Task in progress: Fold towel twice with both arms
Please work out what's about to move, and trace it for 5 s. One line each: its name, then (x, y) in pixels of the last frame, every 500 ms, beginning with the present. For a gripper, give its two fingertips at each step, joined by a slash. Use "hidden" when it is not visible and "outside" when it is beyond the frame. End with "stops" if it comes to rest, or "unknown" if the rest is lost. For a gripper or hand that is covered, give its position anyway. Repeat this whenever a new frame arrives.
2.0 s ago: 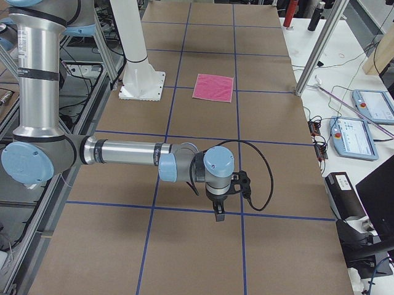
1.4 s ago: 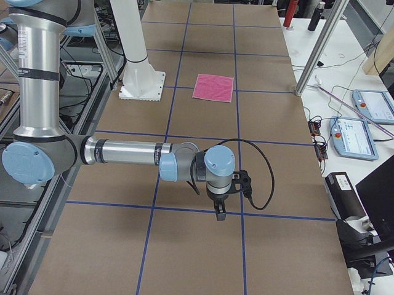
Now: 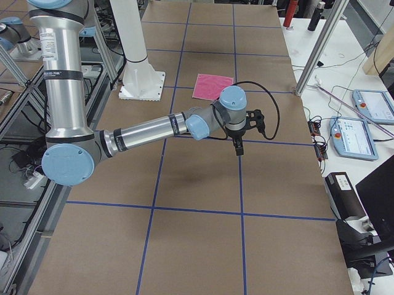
robot's left gripper: outside (237, 9)/(233, 11) (226, 28)/(226, 30) (215, 48)/(216, 51) (205, 60)/(207, 63) stops
robot's right gripper: (235, 136)/(239, 154) (230, 112)/(230, 128) (217, 95)/(213, 110) (210, 89)/(203, 103) (204, 84)/(195, 95) (202, 84)/(192, 93) (203, 87)/(194, 96) (203, 90)/(194, 98) (203, 90)/(193, 99) stops

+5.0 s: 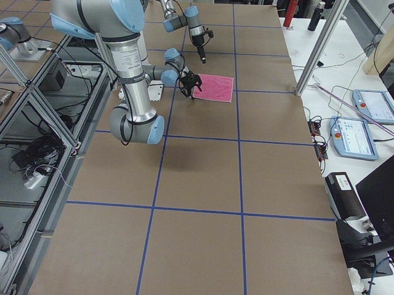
robot's left gripper: (203, 61)/(205, 64) (203, 61)/(205, 64) (203, 61)/(205, 64) (203, 61)/(205, 64) (201, 64)/(203, 67) (202, 71)/(205, 73) (202, 72)/(205, 74) (201, 73)/(204, 75) stops

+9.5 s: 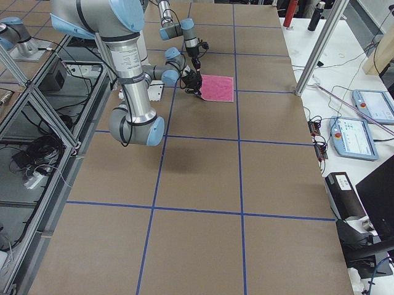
robot's left gripper: (199, 75)/(199, 75) (199, 72)/(199, 72) (197, 68)/(197, 68) (197, 68)/(197, 68) (203, 66)/(203, 66) (211, 67)/(211, 67) (216, 68)/(216, 68) (217, 70)/(217, 70) (218, 71)/(218, 71) stops
robot's right gripper: (201, 95)/(201, 95) (199, 93)/(199, 93) (194, 88)/(194, 88) (199, 90)/(199, 90) (206, 92)/(206, 92) (210, 91)/(210, 91) (213, 93)/(213, 93) (215, 95)/(215, 95) (218, 95)/(218, 95) stops

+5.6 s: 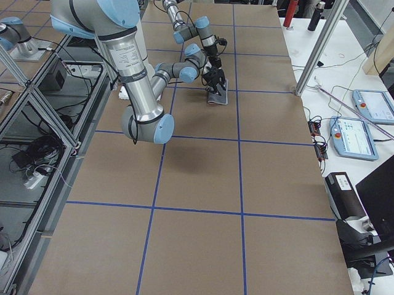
robot's left gripper: (219, 72)/(221, 73) (218, 70)/(223, 72) (216, 69)/(220, 71) (214, 70)/(219, 71) (211, 72)/(217, 73) (209, 75)/(215, 76) (210, 77)/(215, 77) stops
robot's right gripper: (224, 92)/(221, 95) (229, 86)/(220, 97) (234, 93)/(227, 104) (239, 103)/(236, 115) (245, 126)/(248, 140) (248, 158)/(254, 175) (244, 175)/(250, 195) stops

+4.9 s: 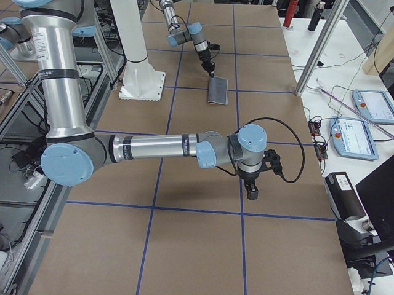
robot's left gripper: (212, 77)/(214, 77) (213, 75)/(213, 75) (211, 69)/(211, 69) (212, 73)/(212, 73) (215, 79)/(215, 79) (216, 84)/(216, 84) (218, 84)/(218, 84) (220, 87)/(220, 87) (222, 90)/(223, 90) (223, 92)/(223, 92) (220, 91)/(226, 92)

